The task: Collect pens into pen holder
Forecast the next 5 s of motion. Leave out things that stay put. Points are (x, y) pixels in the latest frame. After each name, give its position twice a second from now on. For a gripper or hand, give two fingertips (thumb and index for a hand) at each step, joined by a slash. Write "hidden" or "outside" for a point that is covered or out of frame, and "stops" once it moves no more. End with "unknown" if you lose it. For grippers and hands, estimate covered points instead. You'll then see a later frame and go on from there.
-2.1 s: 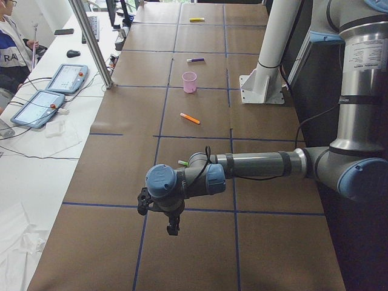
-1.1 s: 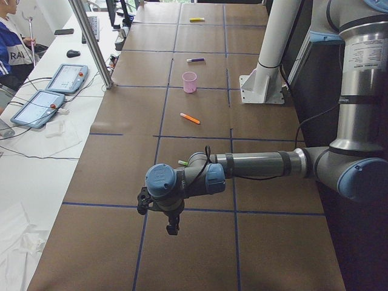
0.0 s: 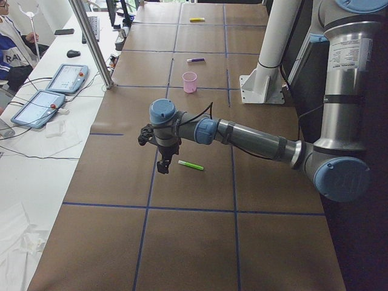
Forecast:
green pen: (190, 165) (190, 165) (190, 165) (190, 165) (190, 165) (190, 165) (190, 165) (188, 151) (184, 125) (179, 91) (184, 66)
person's hand: (35, 36)/(39, 37) (44, 33)/(49, 33) (54, 31)/(59, 29) (57, 29)/(62, 27) (54, 29)/(58, 27) (52, 28)/(55, 27) (45, 42)/(48, 41) (42, 49)/(46, 48) stops
robot's left gripper: (167, 172)/(176, 155) (170, 156)/(177, 140) (172, 158)/(179, 144) (176, 171)/(181, 157) (179, 171)/(183, 157) (181, 169)/(184, 158) (183, 167)/(184, 164) (183, 161)/(184, 158) (180, 134)/(181, 131) (170, 86)/(171, 84) (176, 57)/(177, 55)

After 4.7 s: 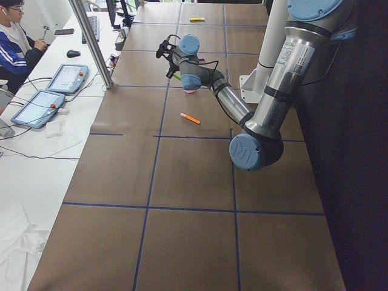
green pen: (178, 78) (187, 61) hidden hidden hidden hidden (191, 81) hidden hidden hidden hidden
person's hand: (44, 44)/(48, 44) (43, 49)/(47, 48) (51, 39)/(55, 37) (56, 33)/(61, 31) (59, 32)/(64, 31) (61, 32)/(67, 30) stops
robot's left gripper: (170, 74)/(172, 72) (178, 51)/(179, 49) (184, 52)/(185, 50) (186, 57)/(187, 55) (180, 57)/(181, 55) (176, 62)/(178, 60) (176, 67)/(180, 63) (175, 68)/(183, 58) (167, 61)/(175, 50) (148, 70)/(155, 58) (139, 86)/(146, 72)
robot's right gripper: (183, 2)/outside (183, 2)/outside (183, 2)/outside (183, 1)/outside (183, 1)/outside (183, 2)/outside (183, 2)/outside (183, 1)/outside (183, 2)/outside (185, 3)/outside (188, 8)/(189, 4)

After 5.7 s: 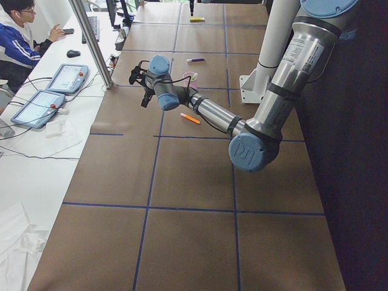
yellow pen: (197, 19) (197, 19) (197, 19) (197, 19) (192, 16) (186, 12) (179, 8) (171, 14) (168, 25) (171, 43) (180, 55)
person's hand: (60, 32)/(64, 31) (60, 32)/(64, 31) (58, 31)/(61, 29) (56, 31)/(58, 27) (53, 35)/(55, 32) (49, 41)/(53, 39) (45, 47)/(50, 46) (47, 45)/(51, 44) (48, 43)/(52, 42) (48, 43)/(52, 42) (46, 45)/(50, 44)
robot's left gripper: (145, 106)/(152, 92) (147, 113)/(154, 99) (147, 114)/(154, 101) (147, 114)/(155, 100) (147, 114)/(155, 101) (147, 114)/(154, 101) (147, 117)/(156, 104) (149, 120)/(157, 107) (150, 123)/(158, 110) (152, 126)/(160, 113) (153, 130)/(160, 117)
robot's right gripper: (192, 16)/(191, 11) (191, 20)/(190, 15) (192, 21)/(191, 16) (193, 21)/(193, 18) (193, 20)/(193, 19) (188, 18)/(188, 17) (176, 9)/(176, 8) (164, 8)/(164, 7) (161, 23)/(161, 22) (168, 40)/(167, 39) (177, 51)/(176, 51)

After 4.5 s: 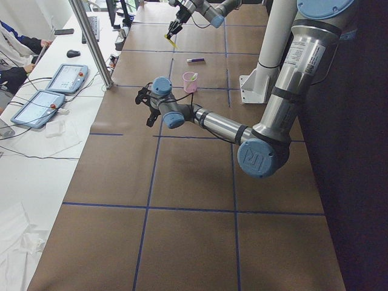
yellow pen: (171, 42) (179, 54) (184, 64) (187, 72) (189, 81) (190, 83) (190, 83) hidden hidden hidden hidden
person's hand: (48, 43)/(52, 42) (46, 45)/(50, 44) (48, 43)/(52, 42) (53, 38)/(58, 37) (58, 32)/(63, 31) (59, 31)/(63, 28) (58, 30)/(61, 26) stops
robot's left gripper: (152, 125)/(160, 113) (153, 130)/(160, 117) (153, 132)/(161, 120) (153, 133)/(161, 120) (153, 133)/(161, 121) (153, 132)/(161, 119) (154, 126)/(161, 114) (166, 118)/(172, 106) (175, 117)/(181, 106) (181, 119)/(187, 109) (184, 119)/(188, 112)
robot's right gripper: (167, 39)/(166, 39) (177, 51)/(176, 50) (181, 61)/(180, 60) (184, 65)/(183, 64) (184, 66)/(182, 63) (186, 65)/(182, 59) (185, 63)/(181, 59) (178, 60)/(176, 57) (171, 50)/(172, 46) (170, 43)/(172, 38) (169, 40)/(172, 35)

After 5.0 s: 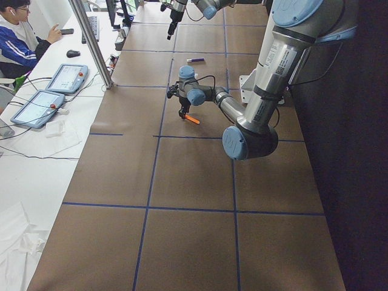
orange pen: (190, 118) (190, 118) (189, 110) (187, 96) (185, 77) (184, 58) (187, 58) (185, 62) (184, 67) (185, 72) (188, 81)
robot's left gripper: (184, 119)/(188, 112) (184, 119)/(187, 115) (184, 115)/(185, 113) (179, 94)/(180, 92) (173, 66)/(175, 64) (176, 52)/(177, 50) (180, 54)/(181, 51) (178, 64)/(179, 62) (178, 66)/(179, 63) (178, 67)/(179, 65) (179, 69)/(181, 66)
robot's right gripper: (169, 40)/(172, 35) (168, 39)/(171, 34) (167, 38)/(171, 33) (168, 37)/(171, 32) (168, 37)/(171, 32) (173, 39)/(176, 34) (174, 39)/(177, 34) (176, 39)/(179, 35) (178, 38)/(182, 34) stops

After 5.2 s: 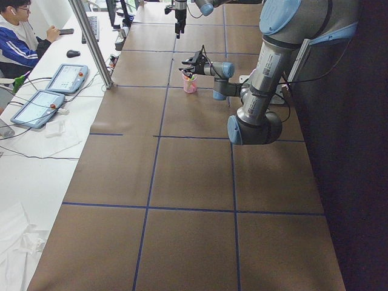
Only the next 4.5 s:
robot's left gripper: (180, 69)/(182, 64) (181, 64)/(187, 51) (177, 54)/(183, 41) (172, 67)/(178, 54) (169, 77)/(175, 64) (167, 80)/(173, 66) (167, 80)/(172, 66) (166, 81)/(172, 66) stops
robot's right gripper: (178, 39)/(183, 34) (180, 42)/(183, 37) (185, 50)/(188, 44) (191, 58)/(192, 51) (193, 60)/(192, 52) (192, 62)/(191, 55) (191, 62)/(191, 56) (191, 62)/(191, 58) (191, 61)/(191, 60) (188, 57)/(188, 55)

